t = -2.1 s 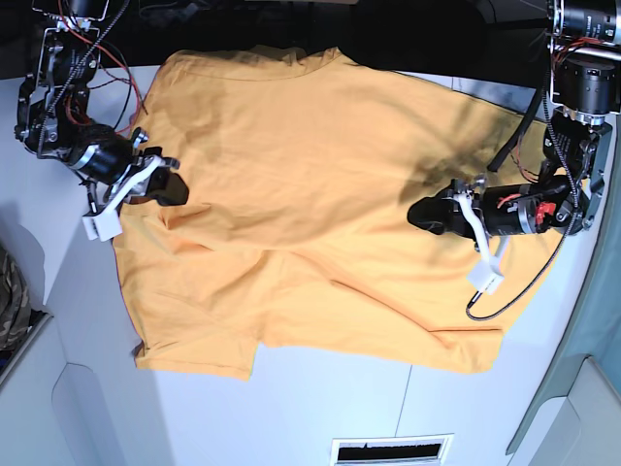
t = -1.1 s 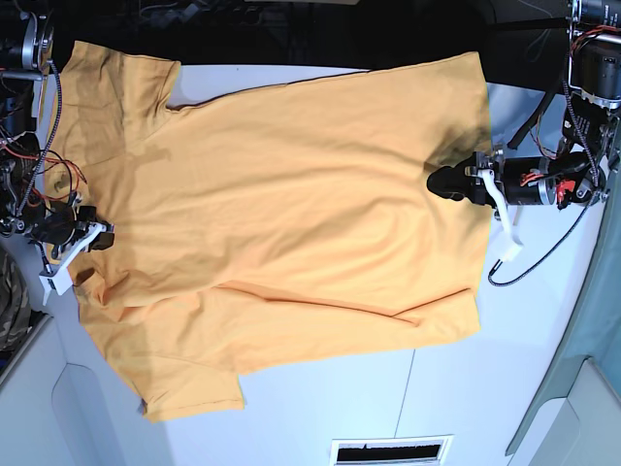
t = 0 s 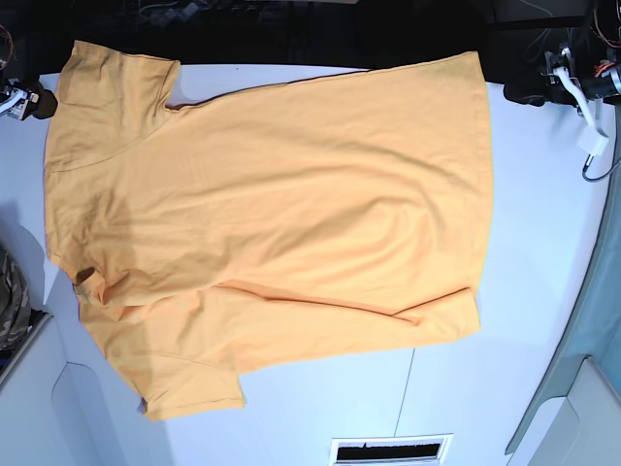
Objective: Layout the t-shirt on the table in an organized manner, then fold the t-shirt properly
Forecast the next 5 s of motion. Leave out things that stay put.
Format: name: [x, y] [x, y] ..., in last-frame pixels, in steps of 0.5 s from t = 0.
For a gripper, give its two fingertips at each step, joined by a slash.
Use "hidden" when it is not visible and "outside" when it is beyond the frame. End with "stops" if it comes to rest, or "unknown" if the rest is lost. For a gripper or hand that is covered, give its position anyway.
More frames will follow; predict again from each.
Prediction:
orange t-shirt: [260, 221] [260, 221] [260, 221] [259, 235] [258, 251] [257, 265] [257, 269] [257, 269] [257, 267] [258, 254] [258, 227]
robot's left gripper: [519, 103]/[504, 99] [492, 94]/[476, 89] [458, 87]/[457, 86] [479, 112]/[477, 111] [521, 162]/[520, 161] [505, 211]/[503, 211] [511, 212]/[493, 204] [507, 202]/[480, 197] [495, 206]/[469, 203] [494, 177]/[492, 176] [495, 142]/[493, 141]
robot's right gripper: [55, 115]/[33, 109] [90, 113]/[71, 106] [97, 104]/[97, 103] [55, 115]/[54, 115] [35, 181]/[34, 181] [77, 241]/[76, 241] [73, 232]/[53, 224] [47, 187]/[27, 171] [90, 211]/[72, 193] [74, 184]/[74, 183] [69, 111]/[68, 111]

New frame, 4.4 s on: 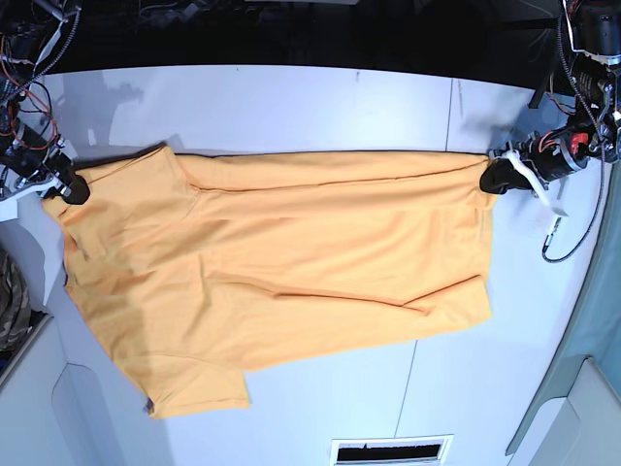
orange t-shirt: [258, 261] [258, 234] [257, 207] [257, 196] [257, 196] [257, 196] [257, 197] [253, 200] [252, 196] [251, 188] [250, 180]
robot's left gripper: [484, 189]/[482, 188] [495, 147]/[492, 145] [496, 152]/[480, 144] [510, 217]/[493, 206] [502, 257]/[480, 247] [494, 276]/[472, 277] [467, 279]/[465, 279] [484, 316]/[483, 316] [480, 230]/[479, 230] [481, 221]/[480, 220] [481, 223]/[480, 223]
robot's right gripper: [83, 202]/[82, 201] [68, 125]/[67, 124] [54, 117]/[40, 109] outside [52, 280]/[34, 272] [78, 261]/[61, 253] [82, 268]/[80, 268] [60, 294]/[59, 293] [55, 196]/[43, 192] [46, 301]/[24, 291] [102, 267]/[78, 262]

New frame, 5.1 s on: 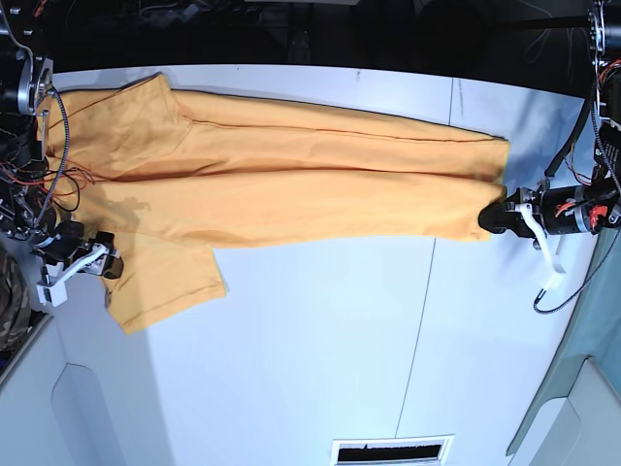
orange t-shirt: [250, 179] [259, 167] [267, 155] [272, 149] [272, 149] [272, 149] [275, 151] [271, 150] [238, 152] [211, 153] [209, 154]
robot's left gripper: [481, 224]/[479, 223] [480, 221]/[478, 221] [497, 210]/[495, 209] [503, 189]/[501, 188] [521, 191]/[506, 186] [529, 180]/[509, 174] [511, 169]/[489, 163] [472, 157]/[469, 157] [373, 171]/[371, 168] [269, 171]/[245, 147] [223, 189]/[199, 165]
robot's right gripper: [119, 272]/[95, 267] [141, 295]/[141, 295] [76, 263]/[75, 263] [76, 166]/[75, 166] [86, 154]/[62, 153] [84, 183]/[84, 183] [148, 151]/[147, 151] [148, 151]/[148, 151] [149, 151]/[148, 151] [158, 152]/[143, 154] [84, 196]/[61, 195]

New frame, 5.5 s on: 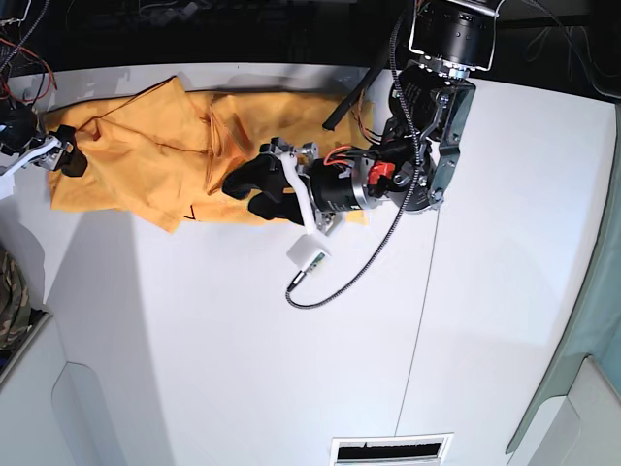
orange t-shirt: [209, 155] [209, 156] [220, 183] [268, 166] [277, 154] [278, 154] [281, 150] [297, 160] [312, 170] stops
robot's left gripper: [250, 211]/[223, 190] [385, 221]/[358, 210] [360, 145]/[334, 132] [348, 143]/[324, 131] [414, 160]/[394, 155] [386, 171]/[380, 166] [319, 113]/[312, 108] [342, 212]/[335, 207] [332, 246]/[325, 239] [407, 207]/[401, 202] [469, 119]/[461, 114]
robot's right gripper: [84, 178]/[58, 171] [80, 178]/[77, 178] [113, 254]/[110, 254] [306, 151]/[303, 152] [326, 204]/[298, 223] [270, 286]/[270, 286] [261, 247]/[260, 248] [261, 172]/[261, 172] [257, 180]/[257, 180] [300, 179]/[299, 179] [297, 188]/[297, 188]

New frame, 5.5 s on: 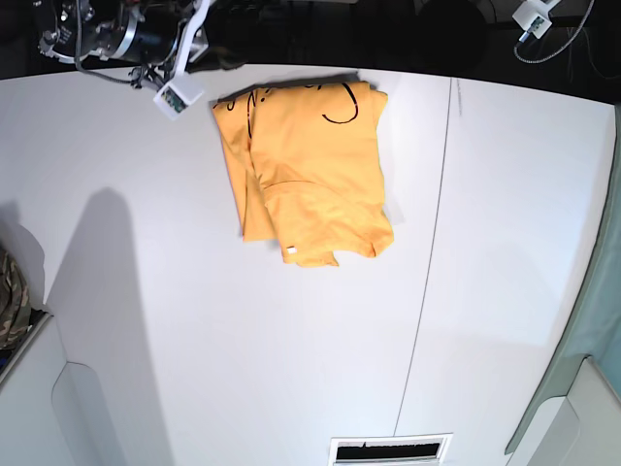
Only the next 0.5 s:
robot's right gripper: [246, 67]/[245, 68] outside

